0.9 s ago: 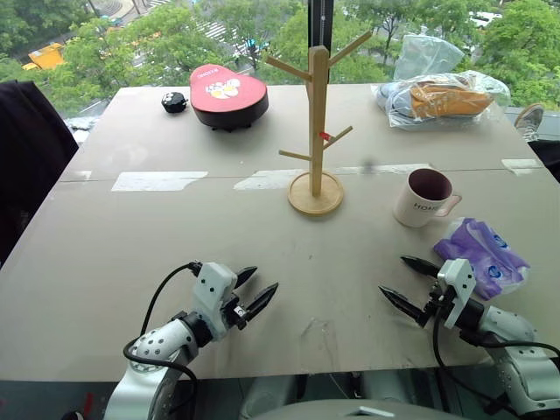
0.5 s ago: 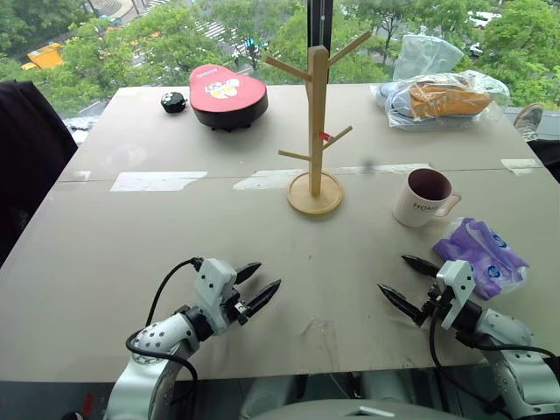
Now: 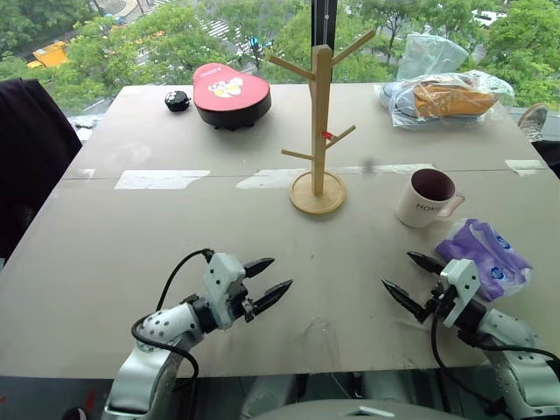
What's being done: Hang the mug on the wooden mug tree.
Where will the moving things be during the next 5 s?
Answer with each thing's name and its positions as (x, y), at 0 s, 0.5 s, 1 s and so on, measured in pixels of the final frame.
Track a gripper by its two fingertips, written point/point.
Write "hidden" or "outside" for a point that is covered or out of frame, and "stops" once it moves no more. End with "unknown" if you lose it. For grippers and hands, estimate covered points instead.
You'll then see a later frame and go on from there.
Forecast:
pale pink mug: (423, 197) (423, 197) (423, 197) (423, 197) (423, 197) (421, 194) (426, 198) (404, 186) (337, 188) (316, 169) (306, 169)
purple tissue pack: (481, 256) (476, 254) (471, 243) (515, 208) (518, 194) (521, 195) (524, 198) (520, 191) (528, 196) hidden (525, 194)
left gripper: (275, 259)/(293, 280) (313, 241)/(323, 274) (328, 237)/(334, 273) (331, 211)/(341, 246) (339, 210)/(350, 246) (346, 213)/(356, 250) (336, 200)/(349, 233) (306, 199)/(324, 223) (271, 193)/(291, 214) (263, 187)/(284, 207) (250, 173)/(273, 191)
right gripper: (382, 279)/(406, 252) (434, 274)/(462, 248) (458, 261)/(473, 249) (507, 222)/(520, 213) (481, 205)/(504, 195) (445, 204)/(467, 197) (439, 213)/(449, 206) (423, 193)/(430, 184) (356, 163)/(359, 155) (335, 145)/(338, 136) (320, 148)/(323, 136)

